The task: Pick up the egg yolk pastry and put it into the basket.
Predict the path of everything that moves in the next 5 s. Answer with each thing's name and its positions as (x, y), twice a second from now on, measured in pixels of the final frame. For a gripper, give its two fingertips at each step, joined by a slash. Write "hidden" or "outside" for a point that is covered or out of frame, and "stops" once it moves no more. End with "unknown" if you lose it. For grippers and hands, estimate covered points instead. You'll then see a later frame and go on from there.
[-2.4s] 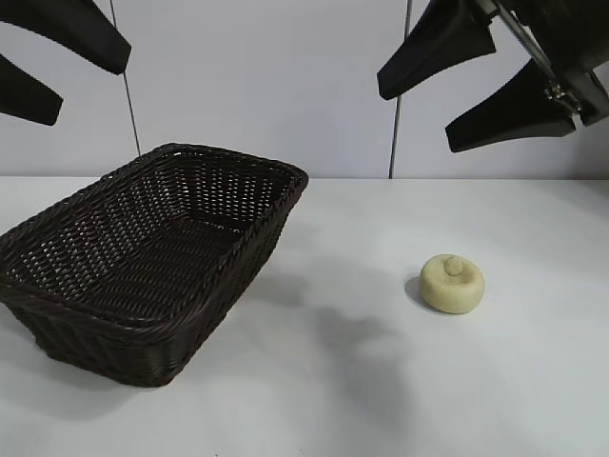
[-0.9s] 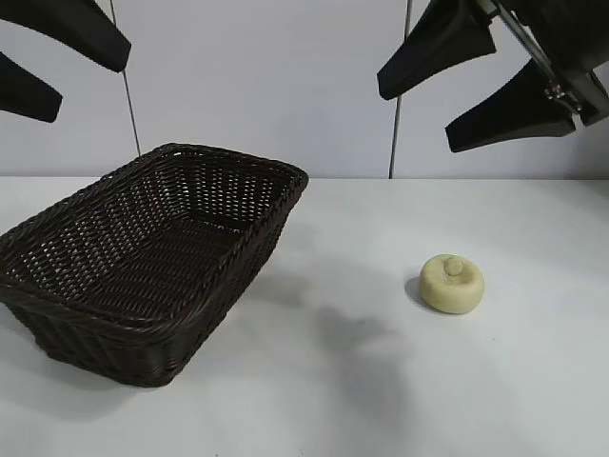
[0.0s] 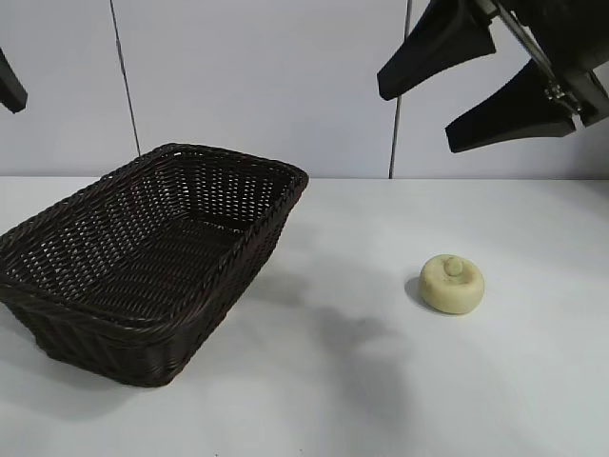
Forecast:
dark brown wicker basket: (150, 260) (150, 260) (150, 260) (150, 260) (156, 261) (186, 257) (193, 223) (233, 231) (240, 256) (223, 259) (218, 255)
left gripper: (19, 109)/(0, 162) (39, 178)/(0, 245) (79, 241)/(7, 320) (111, 292)/(34, 369) (85, 307)/(41, 361) (67, 303)/(56, 320) (70, 244)/(56, 256) (107, 223)/(90, 230) (121, 241)/(103, 246) (109, 244)/(92, 249) (106, 243)/(89, 248)
right gripper: (382, 92)/(450, 146) (382, 92)/(450, 146) (382, 92)/(450, 146) (383, 96)/(451, 148) (384, 102)/(453, 152) stops

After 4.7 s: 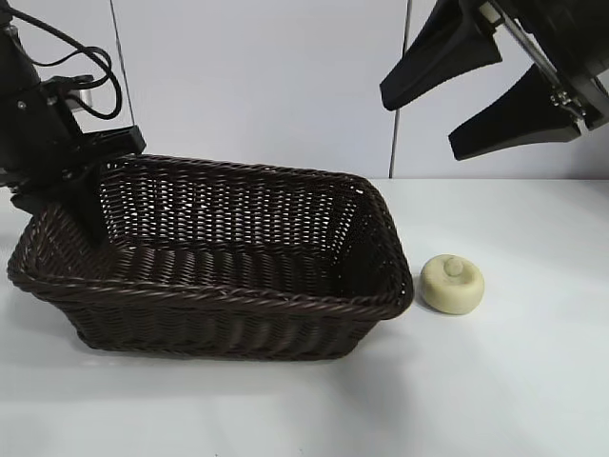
dark brown wicker basket: (212, 257) (221, 255) (221, 272) (222, 281) stops
left gripper: (101, 243)/(84, 248) (109, 243)/(91, 249) (124, 255)/(80, 259) (125, 227)/(59, 233) (109, 150)/(25, 161) (13, 144)/(3, 153) outside outside outside outside outside

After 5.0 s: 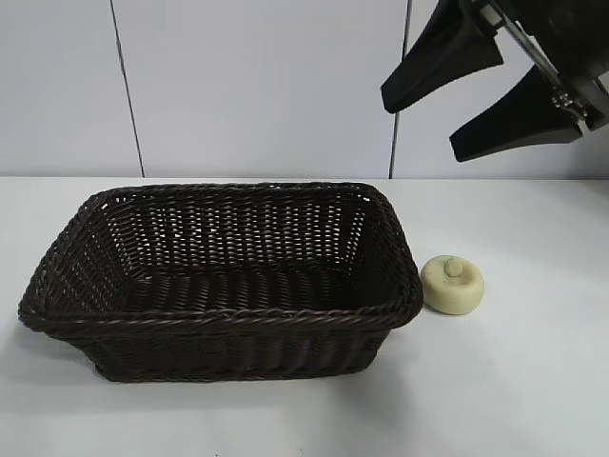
pale yellow egg yolk pastry: (451, 284) (451, 284) (451, 284) (451, 284) (451, 284) (451, 284) (452, 284) (458, 275) (477, 200) (445, 148) (321, 171)
right gripper: (385, 108)/(455, 155) (387, 109)/(456, 156) (400, 115)/(471, 157) (467, 134)/(547, 157) (527, 147)/(602, 170) (479, 214)/(555, 233) (443, 264)/(505, 285) (460, 268)/(482, 272) (474, 191)/(498, 192) (440, 138)/(469, 138) (317, 160)/(345, 159)

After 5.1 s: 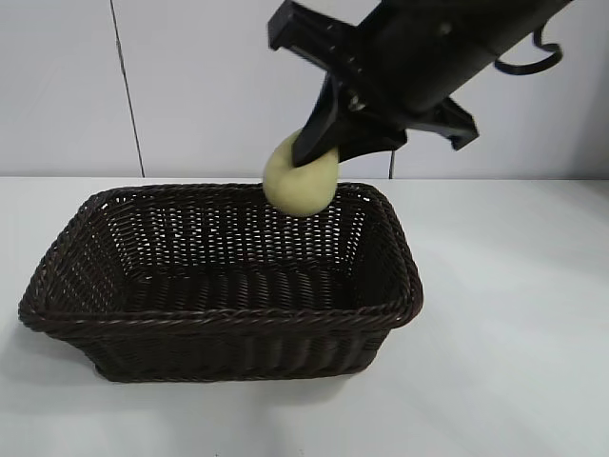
pale yellow egg yolk pastry: (301, 174) (264, 235) (262, 278) (265, 296) stops
right gripper: (297, 164)/(325, 163) (260, 226)/(286, 224) (229, 233)/(277, 241) (240, 176)/(324, 195) (407, 145)/(489, 151) (548, 153)/(599, 153) outside outside outside outside outside

